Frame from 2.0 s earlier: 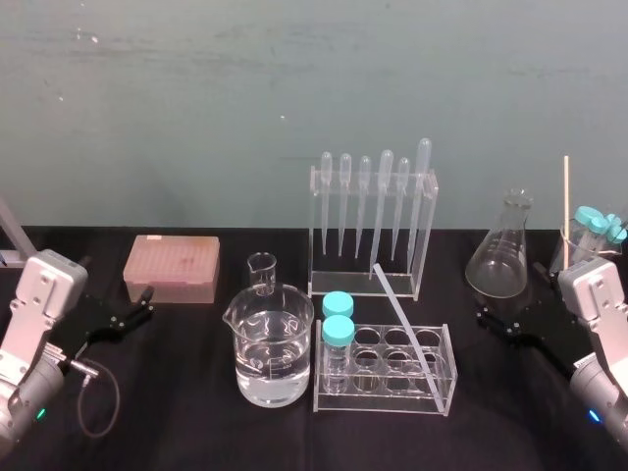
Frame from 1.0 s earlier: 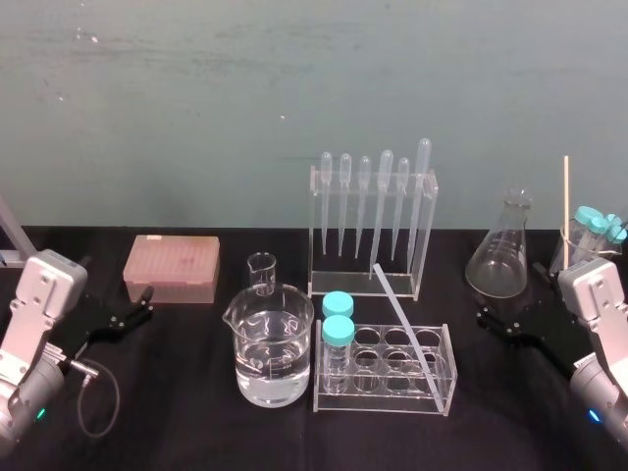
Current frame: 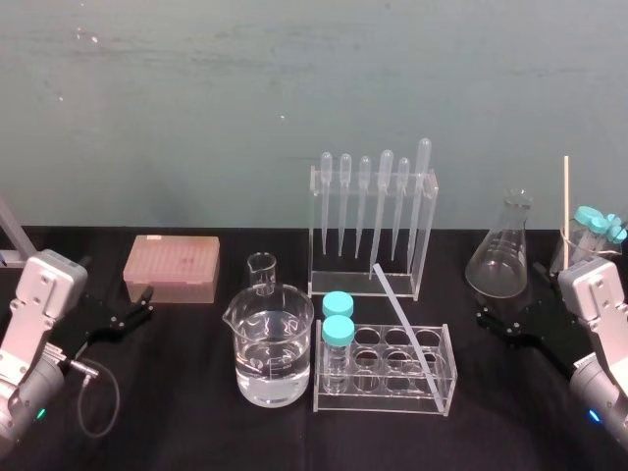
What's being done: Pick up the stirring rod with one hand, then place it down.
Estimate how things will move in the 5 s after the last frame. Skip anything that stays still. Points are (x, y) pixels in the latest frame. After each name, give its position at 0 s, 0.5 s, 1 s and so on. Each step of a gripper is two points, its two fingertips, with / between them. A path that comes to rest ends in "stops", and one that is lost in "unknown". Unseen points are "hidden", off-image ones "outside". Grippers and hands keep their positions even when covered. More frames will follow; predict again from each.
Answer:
translucent white stirring rod: (409, 338) (409, 338) (409, 338) (409, 338) (409, 338) (409, 338) (410, 338) (411, 329) (413, 307) (424, 257) (438, 235)
robot's right gripper: (477, 294)/(530, 267) (484, 255)/(544, 226) (398, 277)/(448, 231) (360, 306)/(396, 269) (355, 313)/(388, 280) (355, 311)/(386, 281) (364, 303)/(379, 288) (373, 298)/(376, 295) (379, 277)/(383, 274) (383, 196)/(388, 192) (423, 185)/(427, 182)

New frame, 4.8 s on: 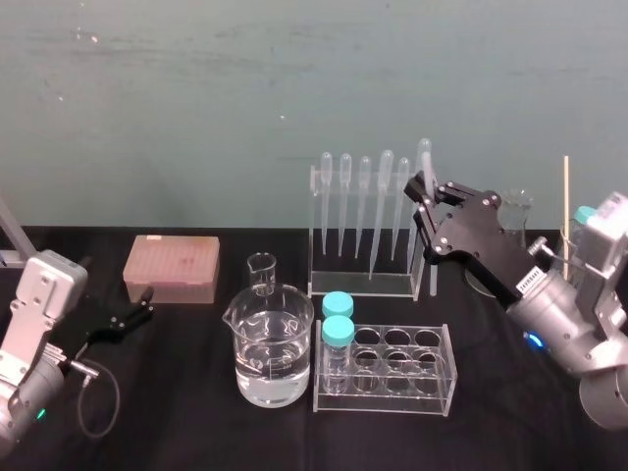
translucent white stirring rod: (432, 224) (446, 248) (446, 250) (446, 250) (446, 250) (446, 250) (446, 250) (446, 250) (446, 250) (446, 251) (441, 262)
robot's right gripper: (408, 180)/(412, 176) (428, 205)/(432, 202) (427, 206)/(432, 203) (427, 205)/(431, 202) (427, 205)/(431, 202) (427, 205)/(431, 202) (427, 205)/(431, 202) (427, 205)/(431, 202) (427, 205)/(431, 202) (426, 206)/(430, 202) (421, 217)/(425, 213)

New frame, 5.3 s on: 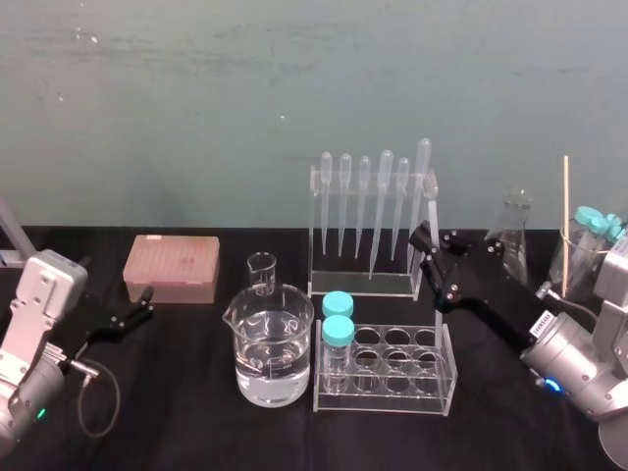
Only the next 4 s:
translucent white stirring rod: (437, 275) (425, 295) (416, 318) (415, 326) (410, 328) (409, 337) stops
robot's right gripper: (413, 231)/(417, 227) (398, 251)/(402, 247) (387, 275)/(390, 271) (383, 284)/(386, 281) (375, 286)/(388, 273) (366, 294)/(396, 264) (378, 238)/(421, 196) (467, 246)/(519, 220) (463, 292)/(511, 271)

